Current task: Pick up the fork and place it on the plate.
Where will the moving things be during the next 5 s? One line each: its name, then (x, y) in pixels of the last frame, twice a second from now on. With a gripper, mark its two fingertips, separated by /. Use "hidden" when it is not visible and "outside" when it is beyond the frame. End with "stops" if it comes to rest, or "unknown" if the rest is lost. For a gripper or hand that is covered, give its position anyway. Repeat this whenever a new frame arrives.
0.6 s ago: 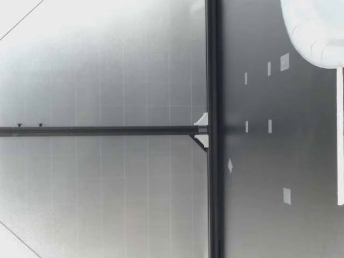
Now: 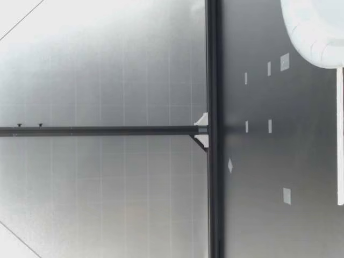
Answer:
silver metal fork: hidden hidden hidden hidden hidden hidden hidden hidden (134, 118) (27, 101) (33, 94)
left gripper: outside outside outside outside outside outside outside outside (125, 138)/(138, 141) (18, 99)/(31, 97) (25, 92)/(39, 90)

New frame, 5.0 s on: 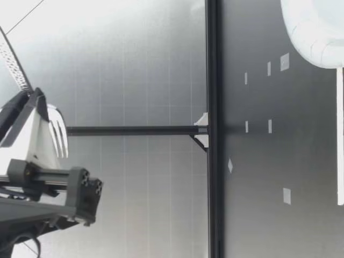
silver metal fork: (33, 94) (36, 91) (39, 87) (41, 86) (41, 90) (86, 54) (131, 18) hidden hidden hidden hidden
left gripper: (25, 92)/(39, 90) (29, 90)/(42, 87) (32, 87)/(46, 85) (34, 87)/(48, 84) (33, 89)/(46, 86) (43, 102)/(67, 96) (54, 116)/(87, 106) (56, 128)/(90, 118) (53, 140)/(80, 133) (51, 152)/(70, 147) (46, 161)/(63, 160)
right gripper: outside outside outside (19, 32)/(0, 26) outside outside outside outside outside (167, 6)/(166, 0) outside

